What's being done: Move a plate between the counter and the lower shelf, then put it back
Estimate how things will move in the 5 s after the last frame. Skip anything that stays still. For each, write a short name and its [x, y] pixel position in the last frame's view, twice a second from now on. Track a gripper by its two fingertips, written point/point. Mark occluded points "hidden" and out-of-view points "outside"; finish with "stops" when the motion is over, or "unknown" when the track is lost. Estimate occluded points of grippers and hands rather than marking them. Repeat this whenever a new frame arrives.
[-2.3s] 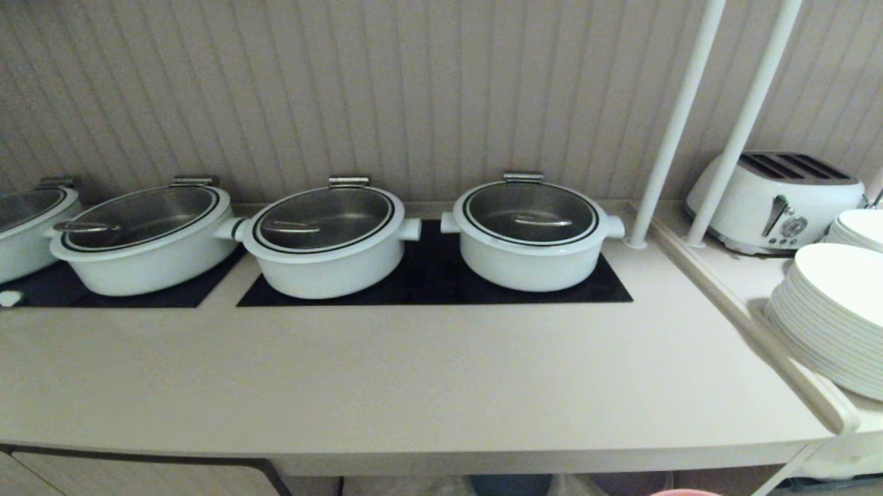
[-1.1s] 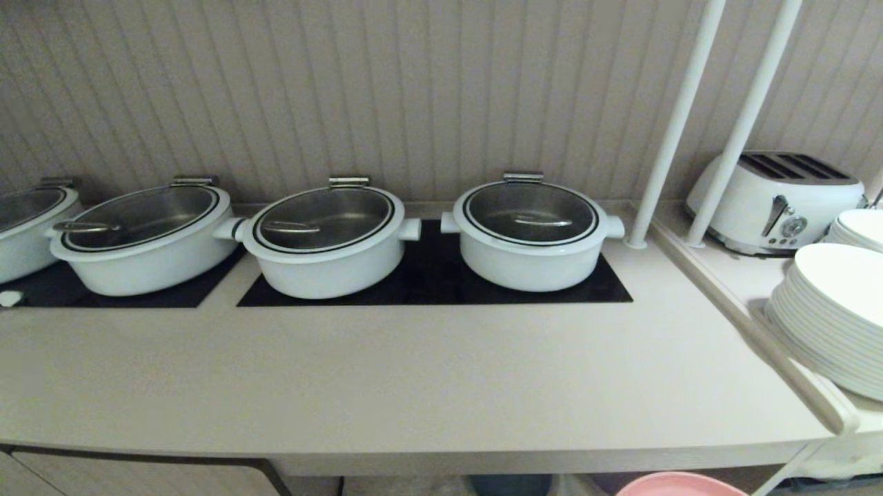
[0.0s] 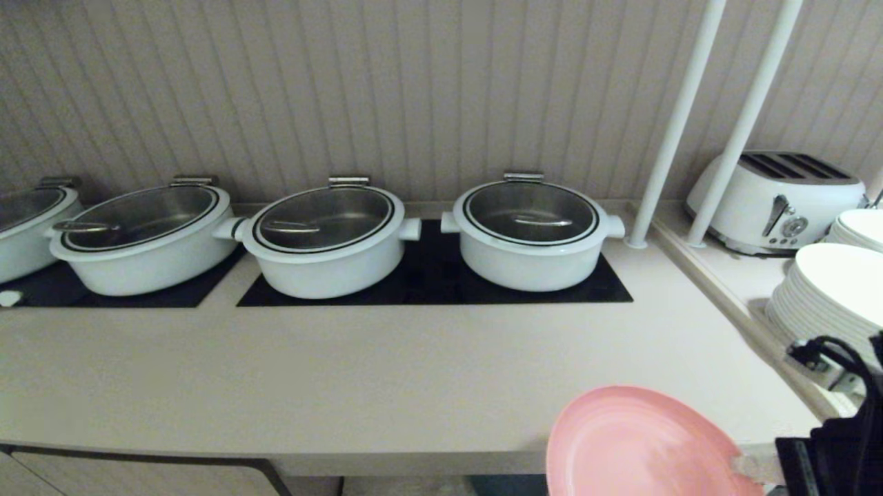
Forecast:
pink plate: [654, 481] [628, 444] [592, 413] [555, 395] [528, 381] [518, 374] [508, 367] stops
robot's right gripper: [728, 465]/[731, 465] [692, 425]/[695, 425] [650, 390]/[653, 391] [608, 374]/[611, 374] [581, 366]/[584, 366] [567, 363]/[570, 363] [555, 362]/[558, 363] [554, 358]/[557, 359] [554, 350]/[556, 351] [555, 352]/[558, 353] [557, 357]/[559, 358]

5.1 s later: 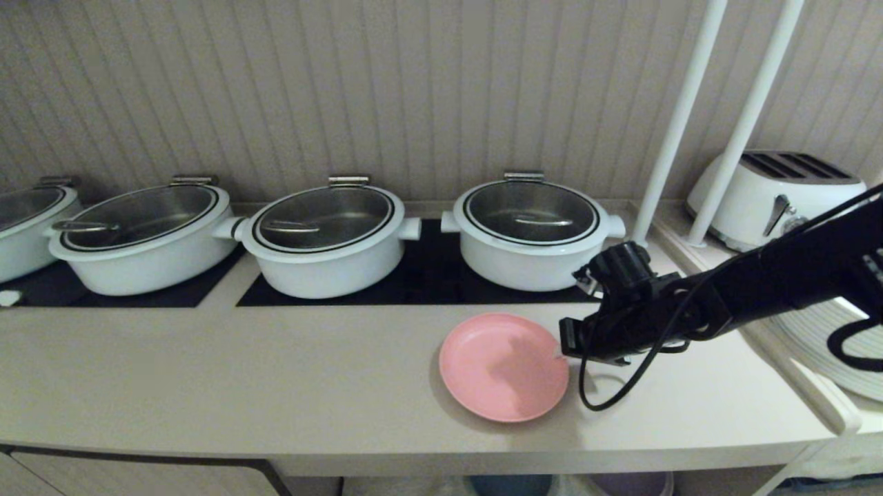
robot's right gripper: [557, 357]/[559, 358] [544, 353]/[571, 357] [539, 347]/[580, 354] [567, 340]/[569, 340] [600, 353]/[602, 353] [646, 391]/[649, 392] [699, 406]/[702, 406] [746, 437]/[749, 437] [776, 451]/[779, 451] [796, 450]/[799, 449] [825, 495]/[828, 495]

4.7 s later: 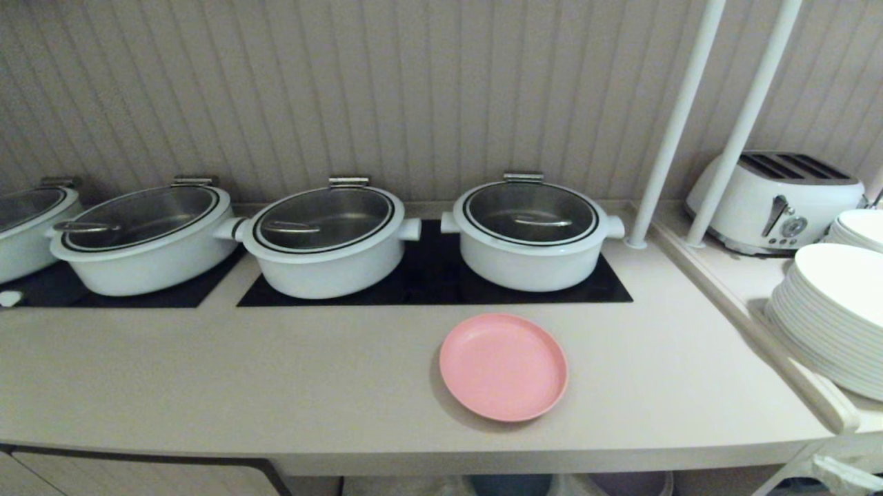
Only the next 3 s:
robot's right gripper: [809, 468]/[812, 468] outside outside outside outside stops

